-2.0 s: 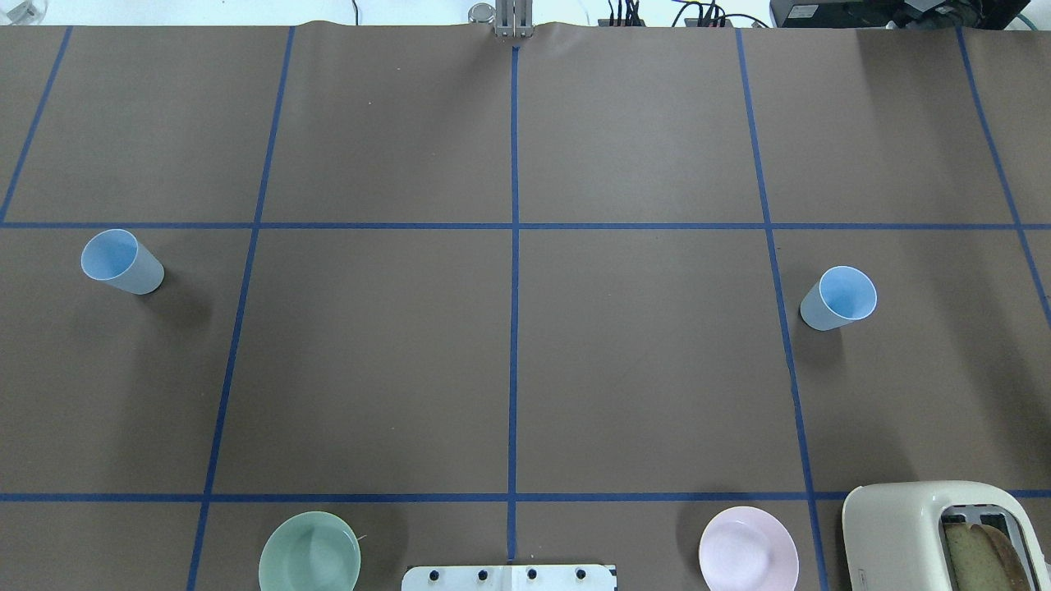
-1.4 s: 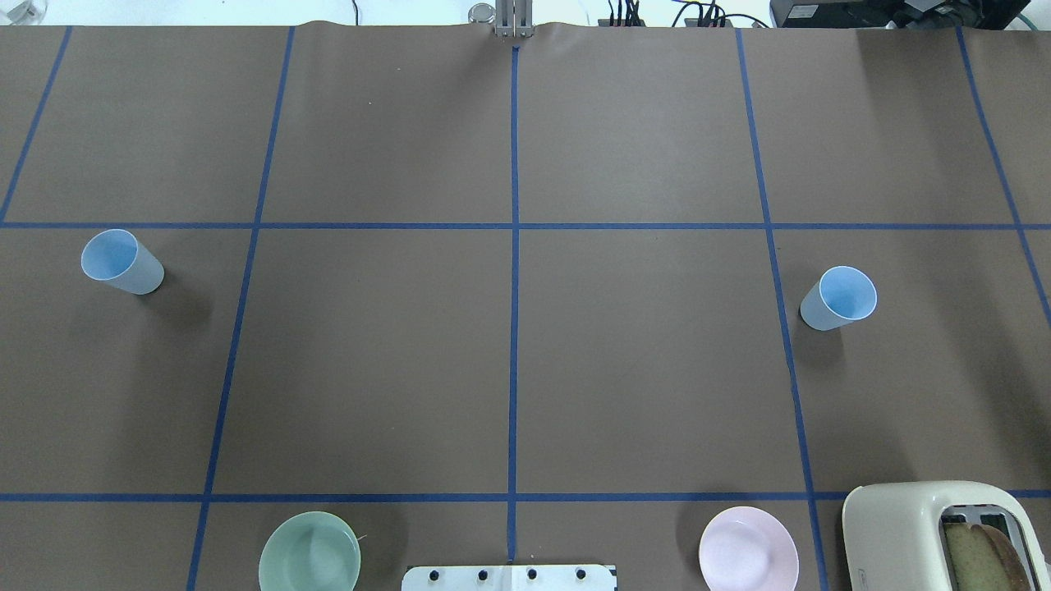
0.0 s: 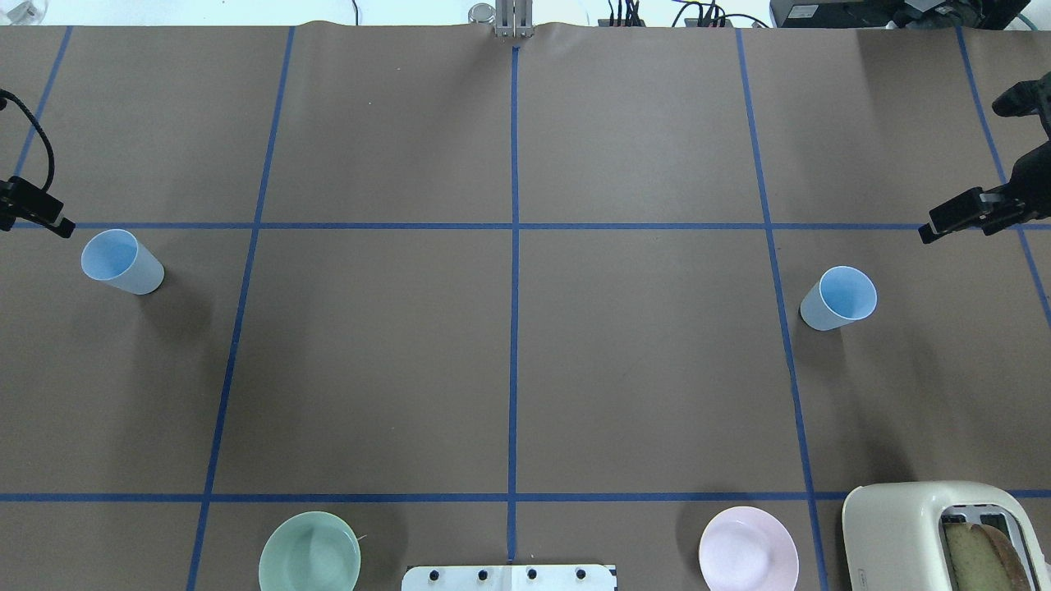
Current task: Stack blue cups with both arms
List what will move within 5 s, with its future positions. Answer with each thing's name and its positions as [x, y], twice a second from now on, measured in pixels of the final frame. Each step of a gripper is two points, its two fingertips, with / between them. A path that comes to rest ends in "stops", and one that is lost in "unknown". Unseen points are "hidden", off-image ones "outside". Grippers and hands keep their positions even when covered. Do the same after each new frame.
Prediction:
light blue cup: [121, 261] [121, 261] [121, 261] [125, 262] [139, 252] [178, 216] [230, 200] [321, 224] [399, 250] [435, 267] [469, 283]
robot's left gripper: [11, 224]/[67, 231] [42, 236]/[93, 242] [63, 244]/[107, 250] [80, 257]/[115, 262] [109, 252]/[110, 252] [151, 213]/[152, 213] [206, 203]/[207, 203] [299, 228]/[300, 228] [371, 254]/[373, 253] [408, 271]/[410, 270] [436, 287]/[438, 287]
robot's right gripper: [925, 236]/[983, 228] [929, 266]/[984, 256] [898, 269]/[953, 261] [882, 274]/[938, 266] [877, 276]/[932, 268] [870, 282]/[924, 272] [859, 283]/[913, 272] [854, 288]/[902, 278] [849, 291]/[882, 284] [855, 291]/[862, 289] [850, 285]/[851, 285]

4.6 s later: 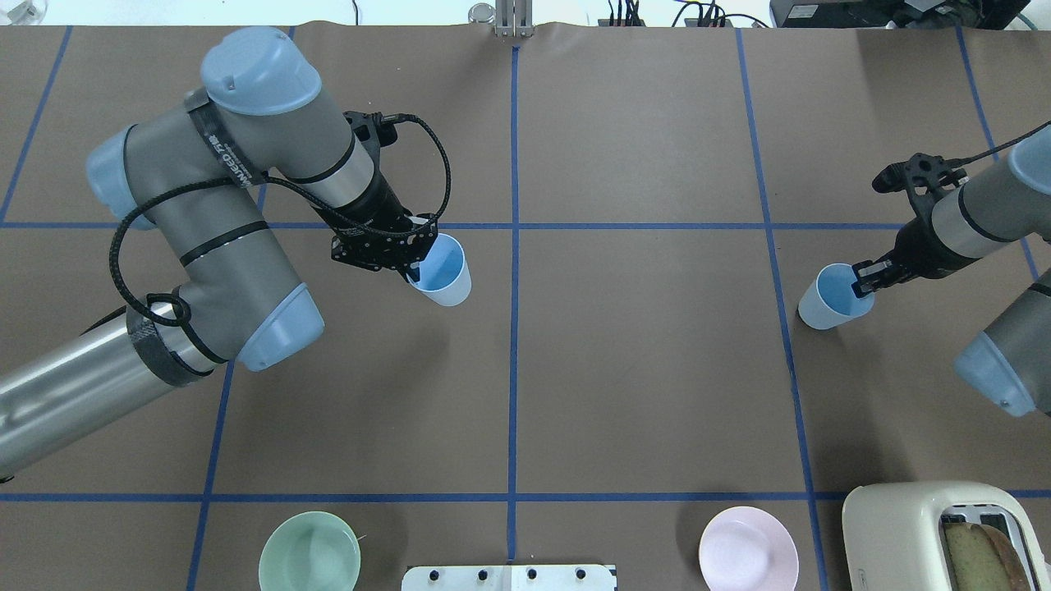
light blue cup: [440, 269] [474, 286] [500, 300] [508, 308] stops
light blue cup: [836, 295] [824, 280] [807, 258] [776, 226] [733, 216] [655, 233] [585, 251] [521, 271] [511, 284] stops
robot's left gripper: [411, 273]/[413, 273] [443, 290]/[445, 290] [473, 303]/[475, 303] [483, 310]/[485, 310] [473, 294]/[499, 290] [380, 245]/[442, 232] [281, 212]/[343, 209] [213, 202]/[273, 208] [204, 203]/[264, 211] stops
robot's right gripper: [856, 290]/[860, 290] [848, 284]/[850, 283] [829, 250]/[831, 250] [799, 219]/[801, 218] [761, 206]/[763, 206] [677, 226]/[679, 226] [609, 254]/[611, 254] [546, 267]/[548, 267] [539, 278]/[541, 278] stops

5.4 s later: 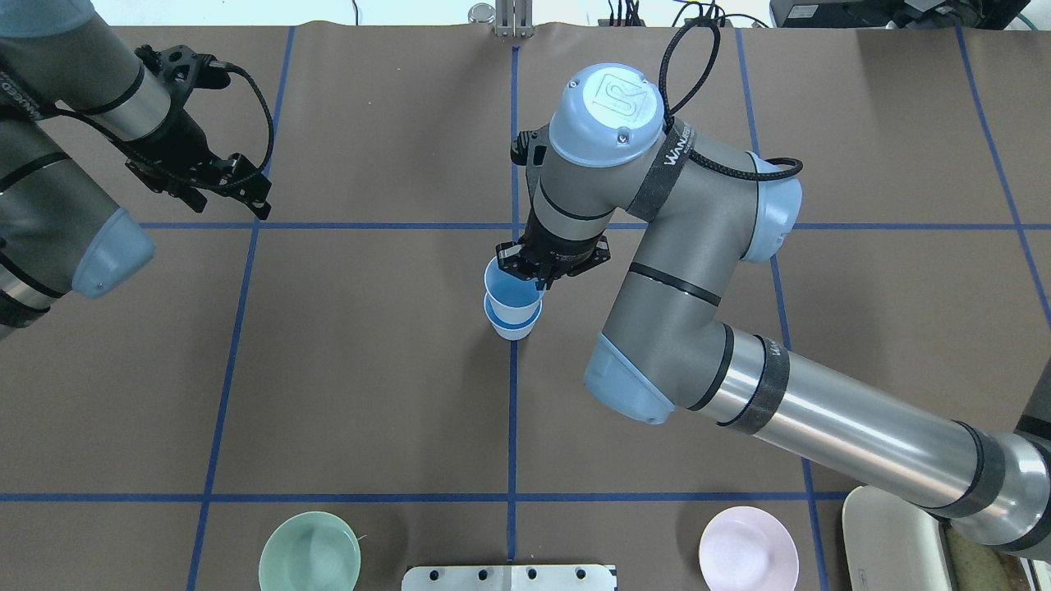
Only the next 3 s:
robot's left gripper: [205, 206]/[264, 213] [205, 204]/[264, 212] [186, 187]/[245, 195] [100, 151]/[159, 165] outside/[44, 151] outside outside
robot's right gripper: [541, 283]/[543, 283] [525, 275]/[564, 272] [562, 218]/[631, 219] [645, 185]/[713, 186] [757, 135]/[826, 137] [854, 129]/[925, 119] [990, 137]/outside

